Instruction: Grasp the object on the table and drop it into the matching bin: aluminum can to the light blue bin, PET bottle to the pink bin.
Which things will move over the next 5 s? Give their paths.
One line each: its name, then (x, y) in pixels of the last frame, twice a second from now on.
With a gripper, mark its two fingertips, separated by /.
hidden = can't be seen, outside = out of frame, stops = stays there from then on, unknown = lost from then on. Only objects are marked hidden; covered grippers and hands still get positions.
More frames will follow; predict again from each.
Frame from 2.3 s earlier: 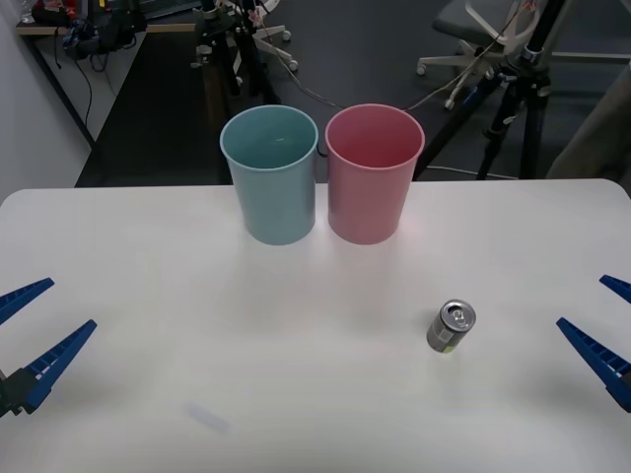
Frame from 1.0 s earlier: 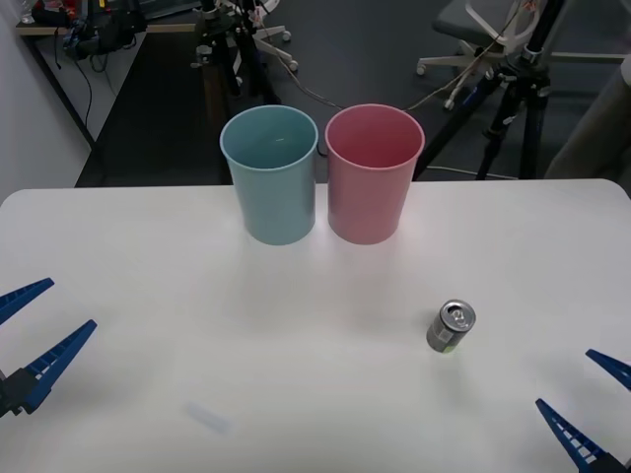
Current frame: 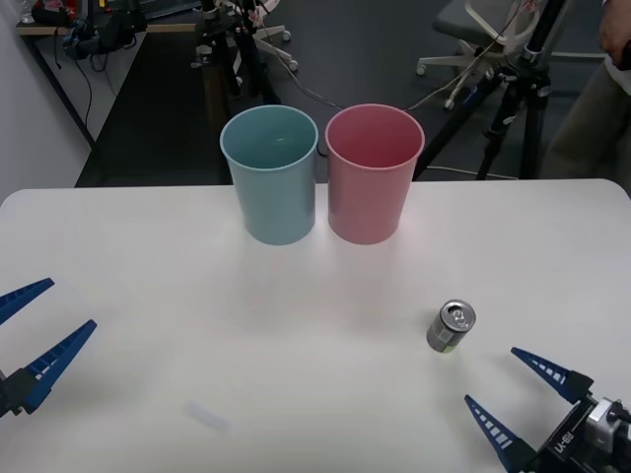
aluminum soda can: (451, 326) (451, 326) (451, 326) (451, 326) (451, 326) (447, 325) (444, 319) (440, 305) (426, 275) (400, 228) (366, 169)
robot's right gripper: (474, 400)/(516, 357) (447, 366)/(492, 330) (425, 350)/(470, 316) (416, 333)/(461, 302) (410, 327)/(455, 297) (426, 316)/(440, 306) (430, 312)/(433, 310) (429, 294)/(432, 292) (408, 264)/(411, 262) (386, 219)/(390, 217) (347, 151)/(351, 149)

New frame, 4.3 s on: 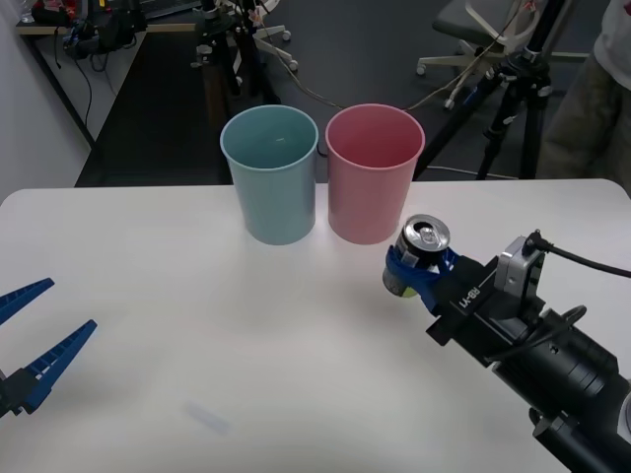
aluminum soda can: (415, 255) (382, 196) (348, 139) (314, 94) (290, 68) (272, 67) (271, 94) (278, 129) (278, 147) (276, 157) (275, 161)
robot's right gripper: (397, 242)/(401, 240) (363, 183)/(367, 181) (331, 126)/(335, 124) (296, 81)/(301, 80) (275, 48)/(280, 48) (256, 55)/(260, 54) (252, 58)/(257, 56) (241, 61)/(267, 53) (224, 63)/(285, 46) (231, 61)/(291, 46) (259, 81)/(317, 66)

